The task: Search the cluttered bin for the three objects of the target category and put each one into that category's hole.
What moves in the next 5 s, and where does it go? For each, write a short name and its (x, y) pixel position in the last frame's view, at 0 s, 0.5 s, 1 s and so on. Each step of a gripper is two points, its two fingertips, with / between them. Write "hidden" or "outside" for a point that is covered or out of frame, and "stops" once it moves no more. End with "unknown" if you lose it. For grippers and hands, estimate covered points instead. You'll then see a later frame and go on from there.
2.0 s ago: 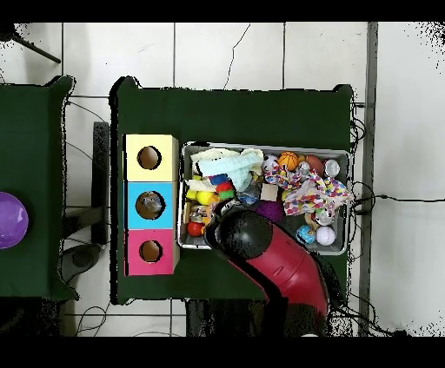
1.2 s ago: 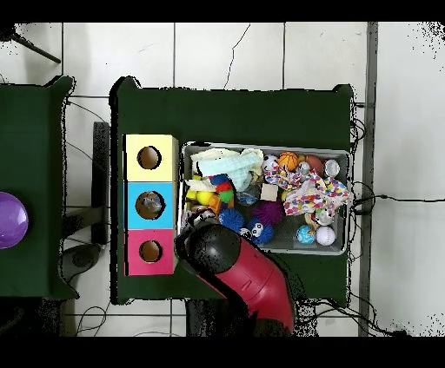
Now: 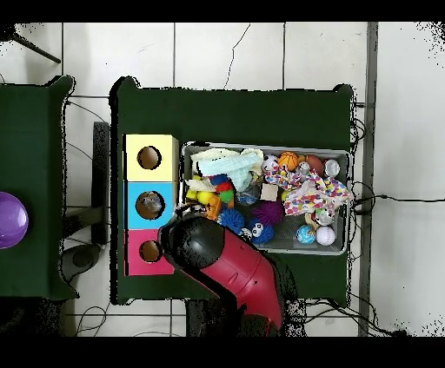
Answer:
gripper: (199, 216)/(201, 224) (189, 206)/(191, 213) (178, 204)/(180, 211) (173, 200)/(174, 208) (171, 202)/(172, 209) (161, 211)/(162, 218) (156, 210)/(156, 218) (156, 199)/(156, 206) (153, 191)/(153, 199) stops

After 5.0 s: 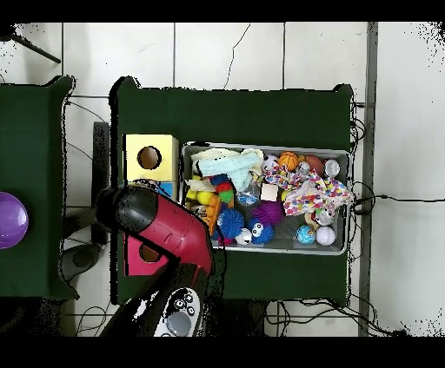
gripper: (153, 191)/(153, 199) (153, 192)/(153, 199) (151, 193)/(151, 201) (146, 199)/(146, 206) (150, 201)/(150, 208) (151, 202)/(151, 209) (152, 200)/(153, 215) (158, 205)/(159, 220) (162, 211)/(164, 226) (168, 213)/(170, 228) (203, 211)/(204, 226)

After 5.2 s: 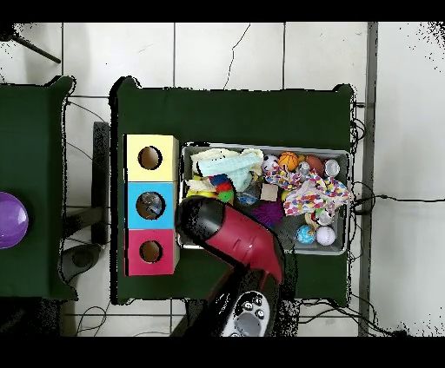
colourful polka-dot cloth: (310, 192) (310, 192) (310, 192) (310, 192) (310, 192) (310, 192) (309, 191) (306, 189) (304, 188) (298, 186) (292, 183)
gripper: (225, 211)/(225, 226) (243, 215)/(245, 229) (255, 213)/(259, 226) (272, 212)/(277, 225) (286, 208)/(292, 221) (295, 203)/(302, 214) (301, 189)/(308, 200) (300, 189)/(305, 197) (303, 193)/(303, 193) (295, 191)/(295, 191) (289, 186)/(289, 186)

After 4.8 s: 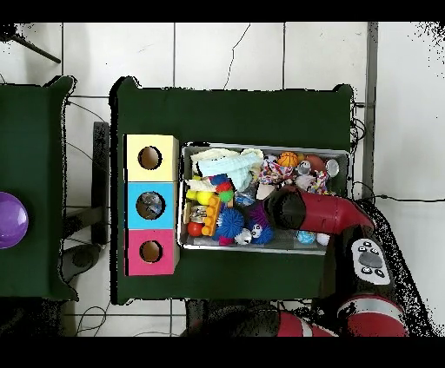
colourful polka-dot cloth: (296, 185) (288, 181) (276, 178) (265, 177) (257, 178) (254, 183) (256, 190) (263, 198) (272, 203) (284, 206) (301, 209)
light blue cloth: (230, 167) (229, 167) (227, 167) (223, 165) (221, 165) (223, 166) (225, 167) stops
green spiky ball: hidden hidden hidden hidden hidden hidden hidden hidden (253, 197) (261, 202) (274, 207)
gripper: (294, 190)/(294, 190) (284, 184)/(284, 184) (267, 181)/(267, 181) (246, 177)/(246, 177) (236, 179)/(236, 179) (236, 186)/(236, 186) (243, 195)/(243, 195) (255, 204)/(255, 204) (268, 208)/(268, 208) (282, 211)/(282, 211) (294, 214)/(294, 214)

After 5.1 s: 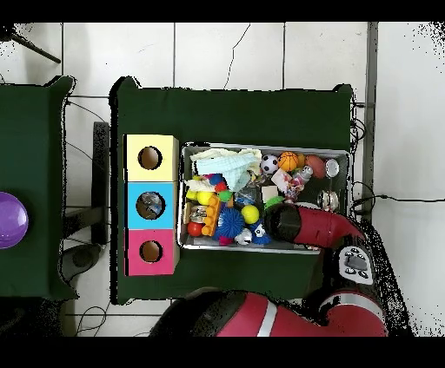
colourful polka-dot cloth: (304, 210) (313, 212) stops
green spiky ball: (276, 208) (280, 210) (281, 207) (282, 200) (282, 200) hidden hidden hidden hidden hidden hidden
gripper: (298, 214)/(300, 218) (304, 213)/(309, 224) (305, 209)/(310, 221) (304, 197)/(308, 210) (295, 193)/(299, 206) (285, 189)/(290, 202) (279, 186)/(283, 199) (267, 181)/(272, 194) (258, 182)/(263, 195) (249, 183)/(254, 196) (248, 181)/(253, 194)

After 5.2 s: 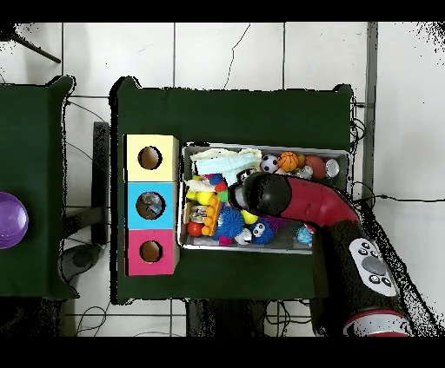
light blue cloth: (227, 168) (227, 168) (227, 168) (227, 165) (229, 160) (229, 159) (232, 160) (239, 158) (243, 156) stops
multicoloured pompom ball: (218, 186) (218, 186) (218, 186) (218, 183) (216, 172) (216, 171) (224, 173) (234, 173) (242, 170) stops
gripper: (247, 178)/(252, 192) (233, 179)/(239, 192) (222, 195)/(227, 208) (226, 178)/(231, 191) (228, 168)/(231, 181) (228, 168)/(232, 180) (239, 169)/(246, 180) (248, 168)/(255, 179) (253, 163)/(256, 175) (250, 161)/(249, 173) (246, 160)/(245, 172)

